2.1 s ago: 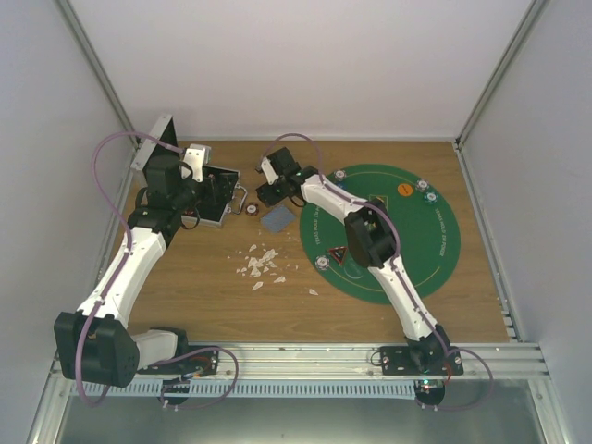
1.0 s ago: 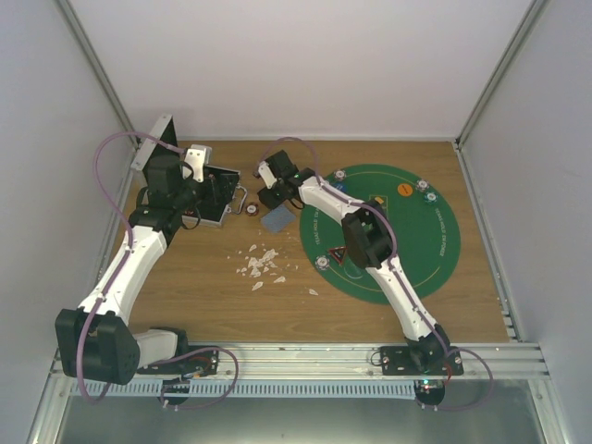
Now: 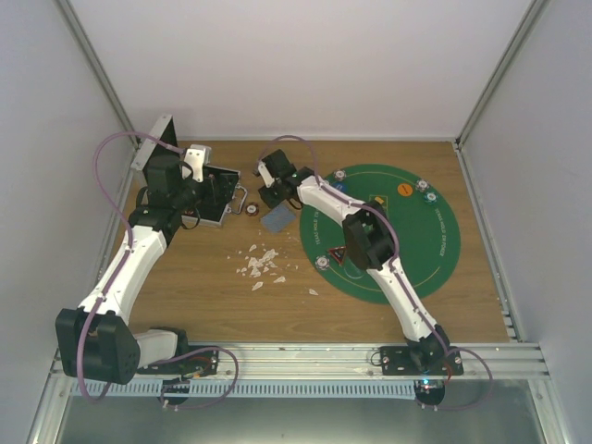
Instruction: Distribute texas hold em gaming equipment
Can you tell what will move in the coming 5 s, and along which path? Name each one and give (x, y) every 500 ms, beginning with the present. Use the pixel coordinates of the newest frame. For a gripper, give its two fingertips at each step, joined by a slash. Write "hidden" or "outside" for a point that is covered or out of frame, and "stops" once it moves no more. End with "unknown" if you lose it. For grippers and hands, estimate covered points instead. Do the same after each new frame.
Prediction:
robot's left gripper: (207, 172)/(238, 177) (207, 172)/(238, 177) (207, 172)/(237, 177) (204, 172)/(236, 176) (203, 172)/(234, 176) (203, 172)/(234, 176) (203, 172)/(234, 176) (203, 172)/(234, 176) (201, 171)/(233, 175) (188, 166)/(223, 171) (188, 167)/(223, 172)
robot's right gripper: (263, 198)/(273, 191) (269, 192)/(279, 185) (307, 217)/(319, 211) (336, 258)/(349, 254) (329, 277)/(342, 273) (327, 278)/(339, 274) (328, 276)/(341, 272) (326, 276)/(342, 271) (323, 278)/(346, 269) (272, 220)/(294, 205) (249, 217)/(264, 199)

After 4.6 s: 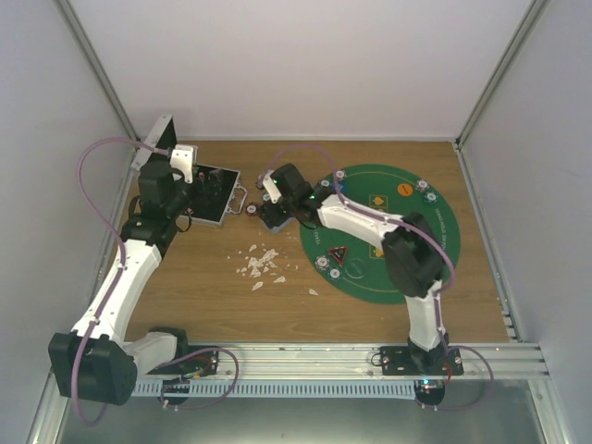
robot's right gripper: (259, 214)/(278, 199) (247, 217)/(260, 198) (247, 217)/(259, 198) (249, 220)/(260, 201) (248, 217)/(258, 199) stops

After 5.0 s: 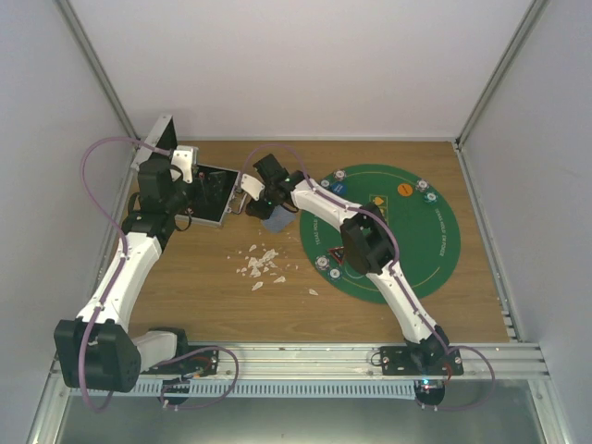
robot's right gripper: (248, 213)/(254, 201) (249, 213)/(255, 203) (248, 212)/(254, 202) (261, 197)/(269, 188) (310, 188)/(320, 182) (311, 193)/(321, 188) (311, 194)/(321, 189) (308, 195)/(321, 188) (301, 188)/(317, 178) (251, 200)/(267, 184) (246, 211)/(262, 195)

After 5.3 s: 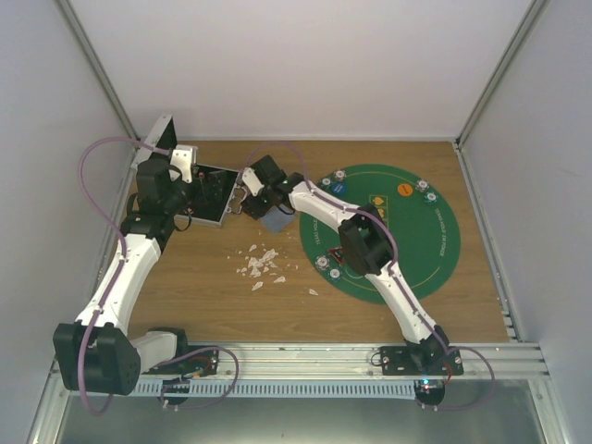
robot's right gripper: (244, 211)/(258, 197) (246, 215)/(257, 203) (246, 215)/(257, 203) (247, 214)/(255, 205) (247, 214)/(255, 204) (246, 211)/(255, 202) (258, 210)/(267, 202) (357, 200)/(369, 197) (423, 205)/(435, 207) (432, 214)/(444, 218) (431, 212)/(443, 216)

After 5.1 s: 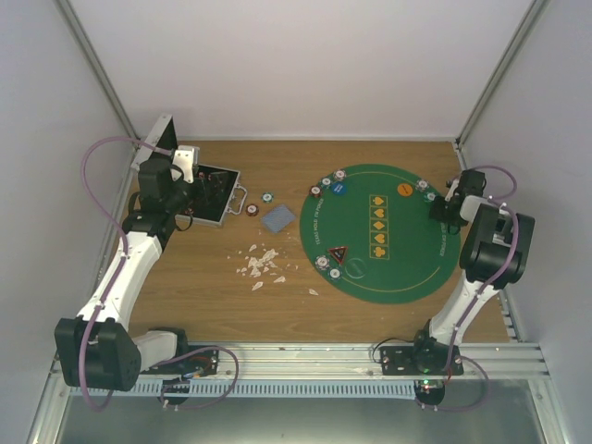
robot's right gripper: (431, 211)/(444, 215) (429, 209)/(446, 214) (420, 184)/(444, 190) (291, 188)/(311, 179) (239, 211)/(255, 196) (243, 218)/(258, 205) (246, 217)/(259, 205) (247, 214)/(256, 207) (249, 213)/(258, 205) (250, 206)/(260, 198) (291, 228)/(302, 220)

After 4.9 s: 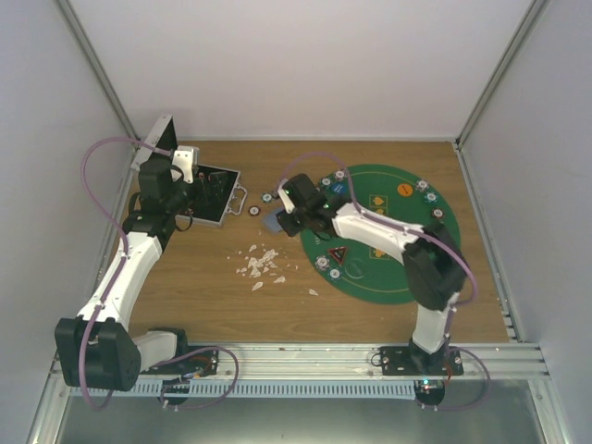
robot's left gripper: (194, 171)/(226, 174) (189, 169)/(222, 172) (185, 168)/(219, 171) (185, 168)/(219, 171) (185, 168)/(219, 171) (199, 173)/(230, 178) (248, 197)/(273, 212) (263, 213)/(285, 228) (269, 198)/(292, 214) (264, 216)/(286, 232) (265, 216)/(285, 233)
robot's right gripper: (280, 220)/(291, 213) (331, 262)/(344, 257) (348, 284)/(361, 283) (343, 285)/(356, 284) (340, 284)/(357, 282) (338, 275)/(363, 271) (349, 233)/(380, 232) (356, 225)/(384, 227) (351, 234)/(378, 233) (347, 239)/(372, 238) (346, 235)/(371, 234)

